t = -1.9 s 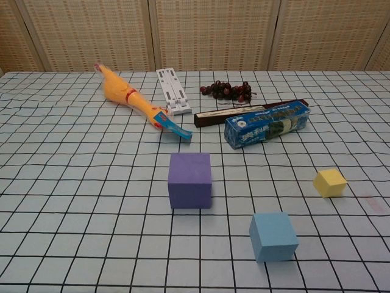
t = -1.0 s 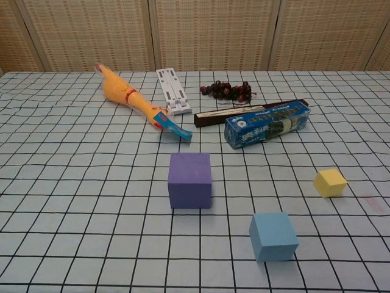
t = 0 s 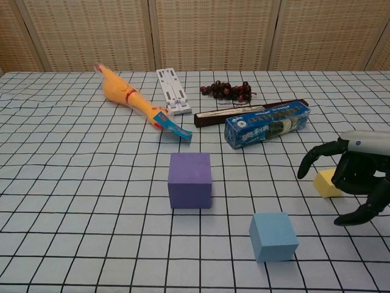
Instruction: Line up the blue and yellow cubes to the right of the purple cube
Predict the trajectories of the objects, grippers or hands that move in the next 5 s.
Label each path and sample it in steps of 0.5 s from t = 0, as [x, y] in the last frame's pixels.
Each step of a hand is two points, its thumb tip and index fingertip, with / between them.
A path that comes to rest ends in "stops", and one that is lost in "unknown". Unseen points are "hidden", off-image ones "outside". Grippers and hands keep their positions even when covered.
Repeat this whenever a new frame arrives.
light blue cube: [274, 237] [274, 237] [274, 238] [272, 239] [271, 231] [269, 201] [255, 187] [245, 186] [238, 184] [233, 185] [231, 186]
black and silver robot hand: [335, 222]/[300, 177] [316, 246]/[283, 202] [304, 257]/[275, 216] [294, 255]/[273, 220] [290, 246]/[274, 211] [284, 216]/[274, 184] [268, 201]/[261, 171] [258, 198]/[251, 169] [250, 197]/[244, 168] [245, 197]/[240, 168] [246, 199]/[235, 167]

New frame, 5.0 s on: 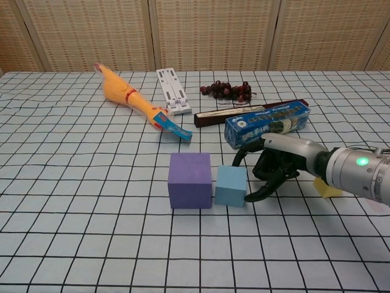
light blue cube: [231, 186] [231, 186] [231, 186] [231, 186] [229, 185] [226, 185] [221, 185] stops
black and silver robot hand: [246, 199]/[235, 167] [253, 197]/[233, 156] [272, 163]/[261, 174] [264, 169]/[253, 186] [258, 168]/[247, 183] [253, 169]/[242, 183] [250, 170]/[238, 183] [269, 166]/[252, 167] [325, 182]/[304, 150] [339, 192]/[317, 161] [339, 198]/[327, 174]

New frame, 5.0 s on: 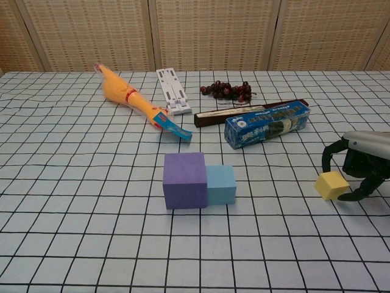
small yellow cube: [331, 186] [311, 181] [284, 182] [268, 182] [261, 183] [256, 184] [251, 185] stops
black and silver robot hand: [339, 198]/[327, 174] [313, 190]/[309, 168] [286, 190]/[282, 169] [269, 190]/[266, 170] [262, 191]/[259, 171] [257, 193]/[254, 173] [255, 193]/[247, 172] [260, 191]/[246, 168] [280, 176]/[270, 177] [279, 175]/[270, 185] [273, 179]/[264, 190]

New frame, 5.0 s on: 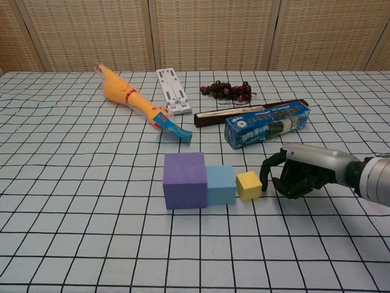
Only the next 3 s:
small yellow cube: [249, 186] [245, 186] [244, 186] [241, 185] [237, 184] stops
black and silver robot hand: [273, 179]/[264, 190] [268, 179]/[258, 191] [266, 176]/[257, 188] [264, 177]/[253, 186] [263, 181]/[248, 186] [274, 173]/[265, 179] outside

